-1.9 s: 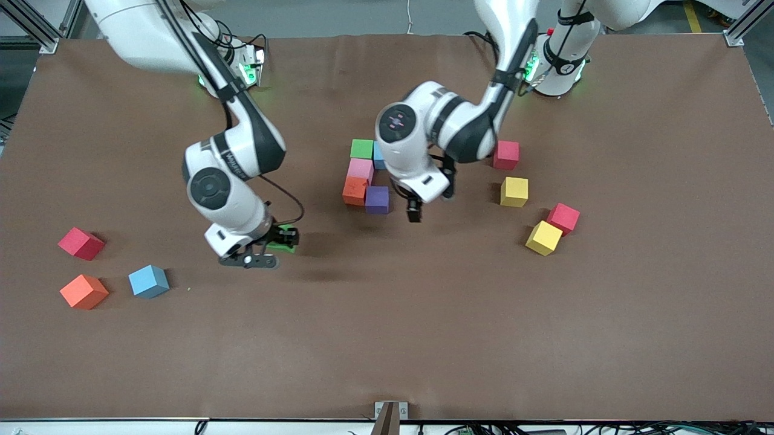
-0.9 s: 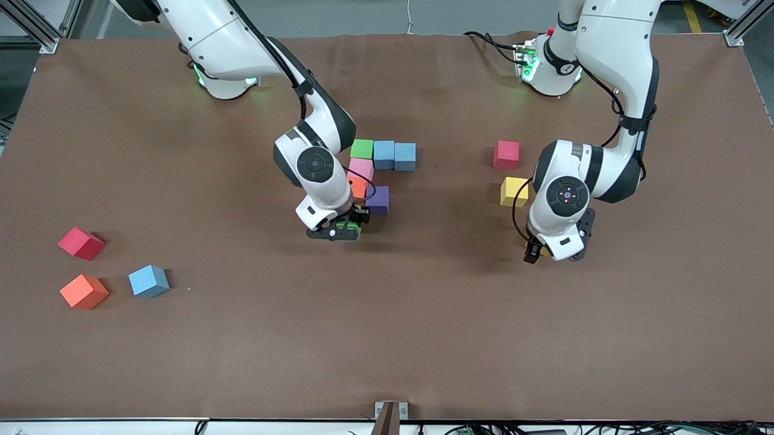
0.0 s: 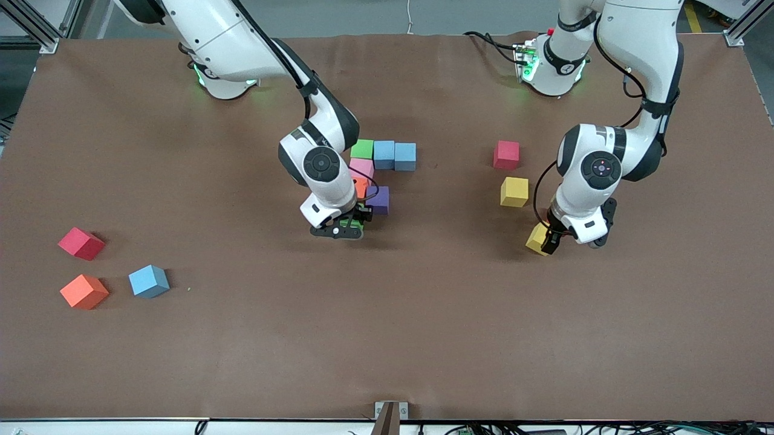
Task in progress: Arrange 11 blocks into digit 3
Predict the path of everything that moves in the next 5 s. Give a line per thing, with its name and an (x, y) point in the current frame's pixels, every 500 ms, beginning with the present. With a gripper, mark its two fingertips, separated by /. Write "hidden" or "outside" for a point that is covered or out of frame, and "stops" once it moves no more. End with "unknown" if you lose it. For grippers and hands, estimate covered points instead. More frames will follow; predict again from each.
yellow block: (543, 238) (544, 239) (544, 239) (545, 239) (544, 240) (541, 245) (539, 255) (537, 263) (527, 263) (482, 242) (452, 229)
robot's left gripper: (545, 248)/(554, 219) (543, 249)/(551, 221) (533, 247)/(541, 220) (545, 249)/(552, 222) (545, 254)/(553, 227) (543, 259)/(550, 232) (536, 276)/(544, 249) (536, 279)/(544, 253) (531, 277)/(535, 259) (481, 253)/(483, 234) (458, 229)/(458, 210)
robot's right gripper: (341, 221)/(361, 222) (341, 220)/(361, 221) (344, 218)/(364, 219) (342, 218)/(362, 219) (339, 217)/(365, 219) (335, 217)/(366, 219) (316, 216)/(350, 222) (223, 239)/(257, 245) (158, 260)/(192, 261) (127, 275)/(163, 268) (118, 286)/(153, 273)

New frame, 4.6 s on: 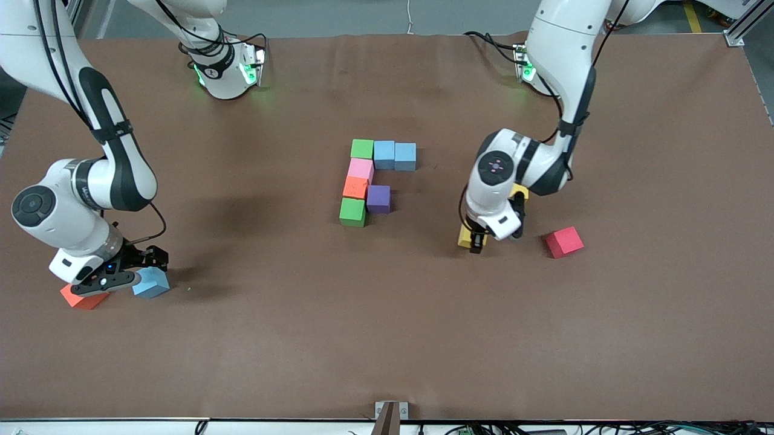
yellow block: (472, 237) (447, 227) (423, 217) (408, 207) (403, 205) stops
light blue block: (149, 282) (150, 282) (151, 282) (152, 281) (160, 274) (206, 269) (276, 256) (314, 247) (335, 239) (344, 236) (347, 234)
robot's left gripper: (474, 247)/(475, 228) (453, 225)/(452, 206) (426, 224)/(425, 206) (411, 215)/(411, 198) (405, 215)/(406, 197) (402, 215)/(403, 198) (402, 216)/(403, 198) (403, 217)/(403, 191) (423, 210)/(426, 182) (489, 248)/(493, 217) (515, 257)/(532, 230)
robot's right gripper: (126, 277)/(162, 269) (117, 287)/(152, 274) (125, 290)/(159, 276) (137, 286)/(158, 278) (145, 279)/(164, 272) (191, 272)/(211, 269) (263, 257)/(283, 256) (306, 246)/(325, 247) (329, 236)/(348, 238) (338, 230)/(357, 232) (339, 230)/(357, 233)

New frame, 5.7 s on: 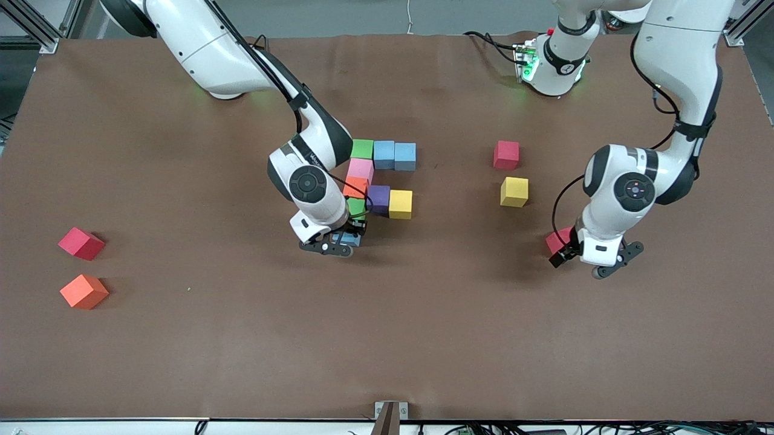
red block: (564, 242) (562, 241) (559, 240) (559, 240) (552, 249) (505, 252) (449, 252) (403, 252) (393, 249) (382, 246) (375, 243)
robot's left gripper: (557, 264)/(582, 246) (556, 261)/(581, 245) (551, 251)/(574, 238) (552, 250)/(570, 240) (553, 260)/(567, 249) (501, 274)/(508, 256) (445, 274)/(446, 255) (402, 259)/(402, 241) (384, 251)/(384, 233) stops
robot's right gripper: (338, 231)/(356, 234) (338, 230)/(360, 233) (335, 230)/(361, 234) (326, 238)/(358, 243) (255, 230)/(292, 241) (123, 234)/(166, 237) (64, 184)/(112, 186) (49, 159)/(99, 160) (39, 143)/(90, 143) (43, 166)/(94, 164) (26, 164)/(79, 164)

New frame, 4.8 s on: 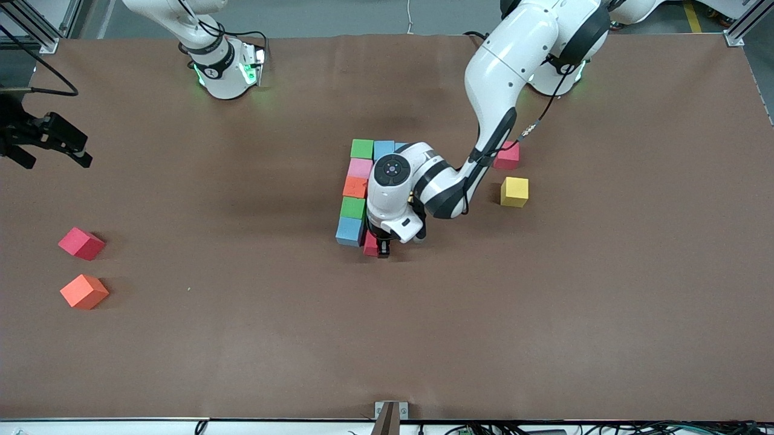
robot's left gripper: (380, 253)/(380, 236) (377, 251)/(377, 234) (376, 252)/(376, 232) (370, 255)/(370, 226) (406, 260)/(406, 228) (466, 241)/(466, 210) (503, 229)/(504, 199) (514, 214)/(516, 185) (512, 204)/(514, 176) (510, 202)/(512, 176) (509, 203)/(510, 186)
robot's right gripper: (36, 165)/(88, 164) (6, 161)/(59, 162) (13, 160)/(66, 160) stops

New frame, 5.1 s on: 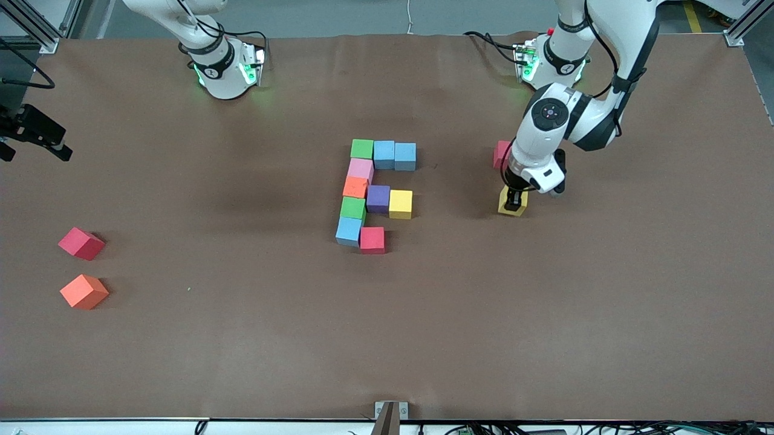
yellow block: (513, 202) (487, 241) (436, 257) (400, 246) (394, 239) stops
robot's left gripper: (508, 208)/(509, 191) (487, 252)/(487, 233) (428, 272)/(427, 253) (388, 249)/(390, 231) (388, 247)/(389, 229) (389, 248)/(390, 229) (389, 251)/(390, 226) (386, 254)/(387, 224) (423, 276)/(419, 242) (544, 312)/(533, 272) (649, 315)/(645, 273)

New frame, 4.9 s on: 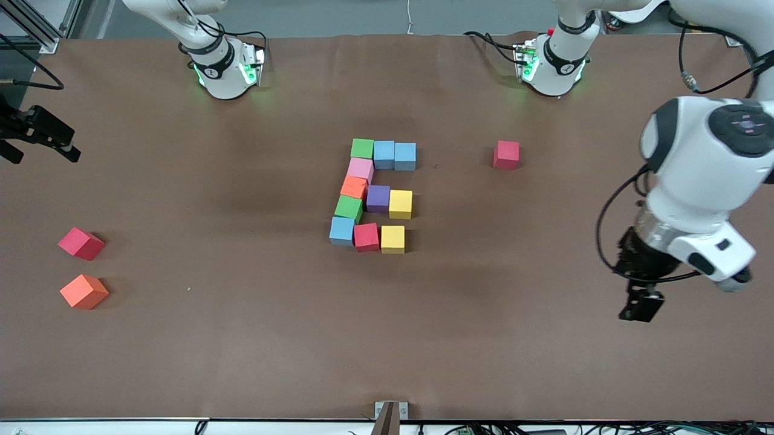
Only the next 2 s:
robot's left gripper: (628, 317)/(621, 275) (678, 283)/(693, 248) (714, 203)/(752, 183) (682, 183)/(734, 179) (695, 177)/(749, 173)

